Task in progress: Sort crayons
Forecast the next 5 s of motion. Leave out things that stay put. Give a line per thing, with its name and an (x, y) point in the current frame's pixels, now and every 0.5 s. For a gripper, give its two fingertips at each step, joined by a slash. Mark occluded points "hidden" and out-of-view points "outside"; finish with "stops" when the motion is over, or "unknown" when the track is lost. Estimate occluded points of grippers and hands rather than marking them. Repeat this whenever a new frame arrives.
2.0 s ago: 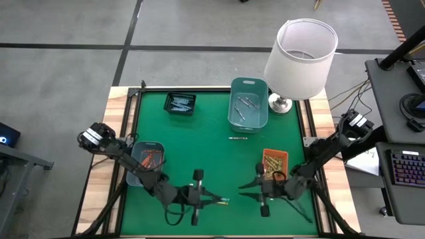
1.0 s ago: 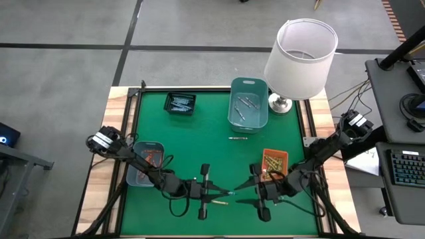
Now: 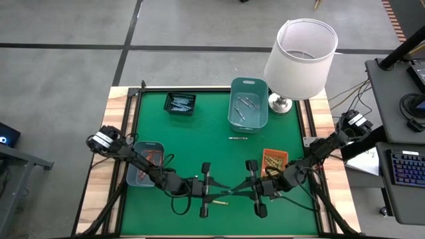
robot's left gripper: (230, 189)/(230, 193) (227, 179)/(227, 191) (220, 172)/(221, 183) (219, 173)/(220, 183) (215, 187)/(214, 197) (214, 196)/(213, 206) (214, 183)/(213, 192) (207, 160)/(206, 171) (203, 143)/(204, 154) (204, 139)/(205, 149) (204, 139)/(205, 149)
robot's right gripper: (232, 192)/(231, 192) (239, 170)/(240, 170) (273, 157)/(273, 156) (272, 159)/(275, 155) (266, 163)/(270, 158) (260, 174)/(263, 168) (273, 165)/(276, 162) (273, 162)/(276, 159) (272, 161)/(275, 158) (269, 160)/(272, 158) (269, 160)/(271, 158)

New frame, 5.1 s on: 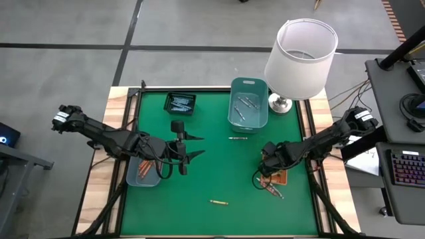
blue crayon: hidden hidden hidden hidden (197, 96) (183, 88) hidden (176, 106) stops
robot's left gripper: (204, 139)/(205, 149) (204, 139)/(205, 149) (201, 142)/(202, 152) (185, 129)/(187, 140) (161, 113)/(165, 124) (150, 109)/(153, 119) (150, 110)/(153, 120) (165, 129)/(164, 139) (184, 141)/(184, 150) (204, 168)/(203, 178) (216, 195)/(214, 204)
robot's right gripper: (269, 160)/(270, 158) (268, 160)/(268, 160) (259, 159)/(259, 159) (220, 138)/(220, 138) (197, 96)/(197, 96) (183, 86)/(183, 86) (180, 91)/(183, 88) (185, 101)/(187, 97) (230, 125)/(232, 122) (259, 168)/(260, 165) (262, 199)/(263, 196)

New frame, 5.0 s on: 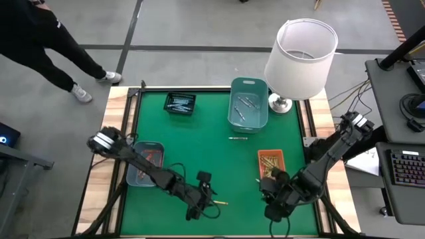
yellow crayon: (218, 202) (220, 201) (222, 199) (223, 197) (219, 197) (215, 197) (219, 193) (224, 187) hidden hidden hidden
robot's left gripper: (216, 195)/(214, 204) (218, 196)/(218, 205) (217, 198)/(217, 199) (220, 198)/(220, 198) (212, 204)/(212, 204) (214, 199)/(214, 199) (215, 196)/(215, 196) (215, 194)/(215, 197) (208, 171)/(211, 179) stops
robot's right gripper: (262, 199)/(263, 196) (260, 212)/(260, 209) (254, 206)/(254, 203) (243, 206)/(242, 202) (232, 200)/(232, 195) (224, 204)/(224, 193) (216, 202)/(217, 193) (216, 195)/(216, 194) (258, 154)/(258, 154) (271, 155)/(274, 154) (270, 156)/(275, 153)

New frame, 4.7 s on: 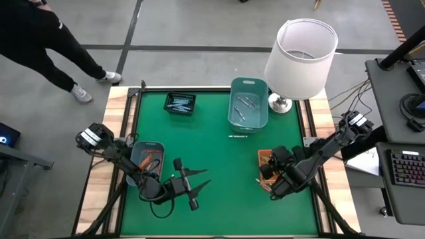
gray crayon: (238, 136) (238, 136) (238, 136) (238, 136) (238, 136) (238, 136) (238, 136) (237, 137) (237, 140) (236, 145) (229, 151)
robot's left gripper: (207, 170)/(211, 179) (209, 172)/(212, 180) (215, 161)/(219, 169) (227, 144)/(229, 151) (229, 135)/(230, 142) (230, 131)/(232, 140) (231, 133)/(232, 141) (233, 135)/(234, 141) (234, 140)/(234, 140) (231, 146)/(231, 146) (224, 152)/(224, 152)
robot's right gripper: (270, 156)/(275, 153) (269, 155)/(275, 152) (252, 151)/(256, 147) (254, 132)/(257, 129) (255, 117)/(258, 115) (256, 110)/(259, 108) (255, 112)/(258, 111) (254, 114)/(257, 112) (252, 119)/(254, 117) (250, 133)/(251, 131) (239, 148)/(240, 146)

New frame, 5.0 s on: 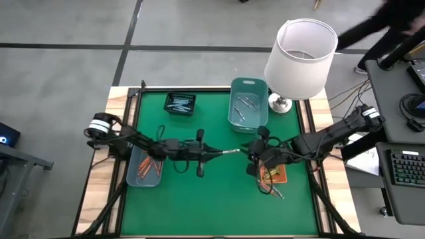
gray crayon: (229, 151) (216, 160) (223, 160) (228, 157) (237, 137) (247, 114) stops
robot's left gripper: (224, 152)/(224, 152) (212, 161)/(212, 161) (219, 162)/(219, 162) (221, 160)/(221, 160) (217, 147)/(218, 156) (211, 139)/(213, 148) (213, 141)/(215, 149) stops
robot's right gripper: (239, 148)/(240, 146) (233, 160)/(233, 154) (230, 165)/(229, 154) (225, 162)/(224, 158) (230, 134)/(230, 133) (247, 107)/(249, 106) (235, 125)/(239, 120) (245, 178)/(247, 175) (280, 199)/(284, 197) stops

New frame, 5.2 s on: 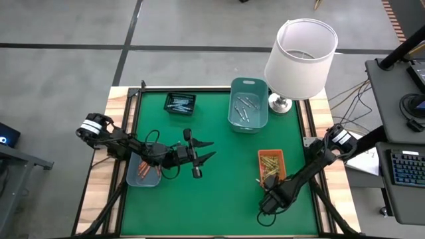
gray crayon: hidden hidden hidden (238, 186) hidden hidden hidden (241, 104) stops
robot's left gripper: (214, 144)/(216, 151) (214, 144)/(216, 152) (214, 145)/(216, 153) (212, 158)/(212, 166) (207, 167)/(206, 176) (206, 158)/(207, 166) (205, 156)/(207, 164) (205, 155)/(207, 163) (206, 152)/(208, 160) (210, 154)/(213, 162) (211, 153)/(214, 162)
robot's right gripper: (281, 197)/(284, 194) (284, 196)/(284, 196) (293, 208)/(293, 208) (252, 202)/(252, 202) (234, 134)/(234, 134) (244, 103)/(245, 103) (240, 108)/(244, 105) (235, 152)/(237, 148) (254, 198)/(256, 195) (277, 210)/(280, 207) (275, 201)/(278, 199)

